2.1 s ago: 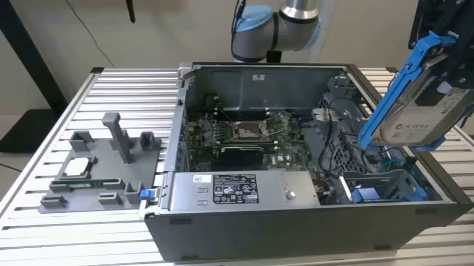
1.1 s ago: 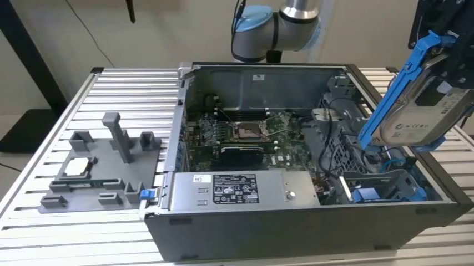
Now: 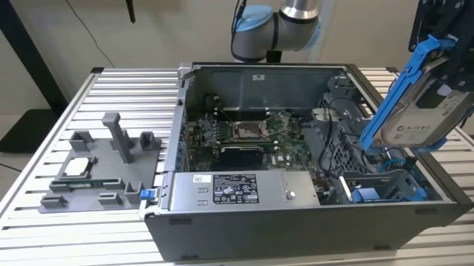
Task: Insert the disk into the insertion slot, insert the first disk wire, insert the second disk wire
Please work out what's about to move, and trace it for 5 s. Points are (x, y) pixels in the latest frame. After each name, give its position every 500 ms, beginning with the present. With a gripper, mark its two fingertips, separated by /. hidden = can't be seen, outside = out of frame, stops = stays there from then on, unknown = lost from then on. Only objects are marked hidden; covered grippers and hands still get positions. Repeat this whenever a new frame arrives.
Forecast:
hard disk in blue caddy: (428, 100) (428, 101) (427, 103) (426, 104) (425, 106) (425, 107) (423, 109) (421, 112) (419, 115) (417, 118) (416, 121)
gripper: (418, 100)/(418, 100) (417, 102)/(417, 102) (417, 103)/(417, 103) (416, 105)/(416, 105) (415, 105)/(415, 105) (414, 107)/(414, 107) (413, 109)/(413, 109) (411, 112)/(411, 112) (409, 114)/(409, 114) (407, 117)/(407, 117) (406, 120)/(406, 120)

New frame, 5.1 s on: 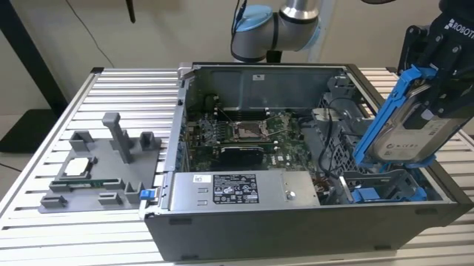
hard disk in blue caddy: (416, 121) (414, 124) (413, 128) (411, 131) (408, 135) (406, 138) (404, 140) (403, 142) (406, 140) (408, 138) (411, 137)
gripper: (406, 121)/(406, 121) (405, 124)/(405, 124) (405, 127)/(405, 127) (403, 130)/(403, 130) (400, 134)/(400, 134) (398, 137)/(398, 137) (397, 139)/(397, 139) (395, 142)/(395, 142) (395, 145)/(395, 145) (397, 142)/(397, 142) (402, 136)/(402, 136)

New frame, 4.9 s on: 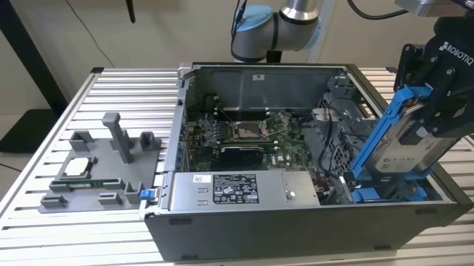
hard disk in blue caddy: (410, 137) (414, 140) (415, 144) (413, 147) (408, 146) (404, 144) (402, 146) (400, 148) (399, 150) (397, 152) (395, 156)
gripper: (402, 136)/(402, 136) (406, 140)/(406, 140) (406, 144)/(406, 144) (403, 145)/(403, 145) (398, 143)/(398, 143) (395, 143)/(395, 143) (392, 146)/(392, 146) (390, 148)/(390, 148) (391, 148)/(391, 148) (393, 149)/(393, 149) (390, 153)/(390, 153)

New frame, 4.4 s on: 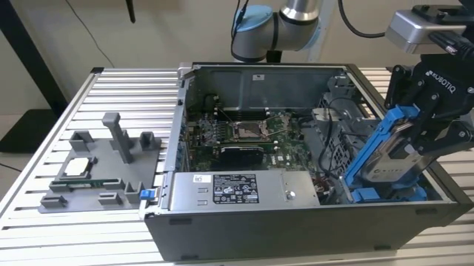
hard disk in blue caddy: (398, 151) (395, 155) (393, 159) (390, 162) (388, 165) (379, 179) (366, 200) stops
gripper: (393, 149)/(393, 149) (391, 152)/(391, 152) (388, 156)/(388, 156) (385, 160)/(385, 160) (384, 162)/(384, 162) (384, 162)/(384, 162) (375, 136)/(405, 182) (376, 133)/(407, 179) (375, 129)/(406, 174) (375, 124)/(404, 169) (374, 121)/(403, 165)

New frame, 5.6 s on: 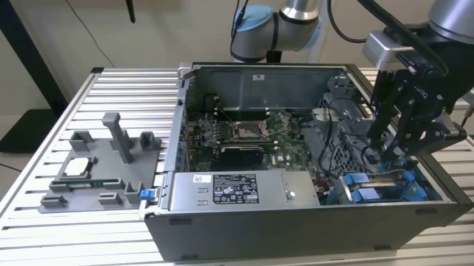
gripper: (371, 121)/(400, 164) (370, 121)/(398, 164) (370, 121)/(398, 163) (369, 119)/(397, 162) (369, 118)/(398, 161) (371, 117)/(399, 159) (370, 117)/(399, 159) (380, 142)/(380, 142) stops

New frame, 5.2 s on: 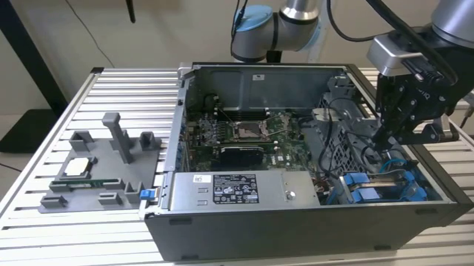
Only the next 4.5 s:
gripper: (381, 143)/(381, 143) (382, 145)/(382, 145) (385, 147)/(385, 147) (388, 151)/(388, 151) (389, 154)/(389, 154) (390, 155)/(390, 155) (390, 155)/(390, 155) (390, 156)/(390, 156) (390, 159)/(390, 159) (390, 161)/(390, 161)

